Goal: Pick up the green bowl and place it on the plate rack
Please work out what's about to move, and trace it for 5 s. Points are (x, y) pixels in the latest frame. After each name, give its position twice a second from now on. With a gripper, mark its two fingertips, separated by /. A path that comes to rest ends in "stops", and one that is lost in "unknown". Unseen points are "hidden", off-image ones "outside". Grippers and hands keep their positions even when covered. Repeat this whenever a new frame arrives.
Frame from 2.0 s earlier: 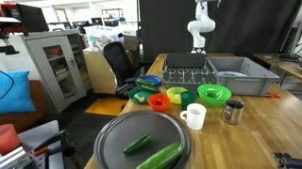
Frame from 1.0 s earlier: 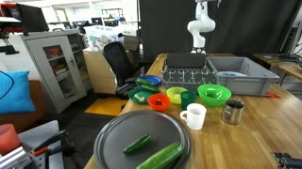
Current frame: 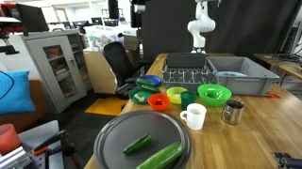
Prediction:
gripper: (135, 27)/(115, 20) (139, 32)/(120, 23) (169, 49)/(158, 40) (182, 63)/(176, 53) (185, 65)/(180, 54) (192, 68)/(188, 57) (201, 84)/(203, 71) (207, 94)/(211, 80) (207, 101)/(211, 88) (210, 100)/(212, 93) (213, 99)/(213, 98)

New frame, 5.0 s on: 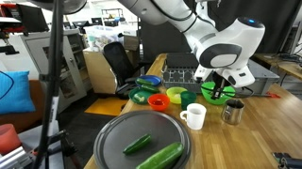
large green bowl: (218, 93) (220, 90) (221, 87) (204, 72) (185, 60) (173, 55) (174, 58) (179, 61) (180, 64) (182, 67) (183, 69)
gripper: (213, 99)/(213, 98) (218, 96)/(218, 96) (218, 92)/(218, 92) (204, 79)/(205, 78) (187, 62)/(187, 62) (176, 56)/(176, 56) (181, 61)/(181, 60) (187, 68)/(187, 67) (188, 73)/(185, 70) (192, 70)/(186, 62) (198, 55)/(190, 46)

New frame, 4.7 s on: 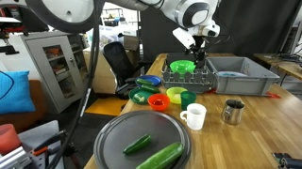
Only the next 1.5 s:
gripper: (195, 65)/(187, 56) (201, 48)/(193, 38) (200, 48)/(192, 39) unknown

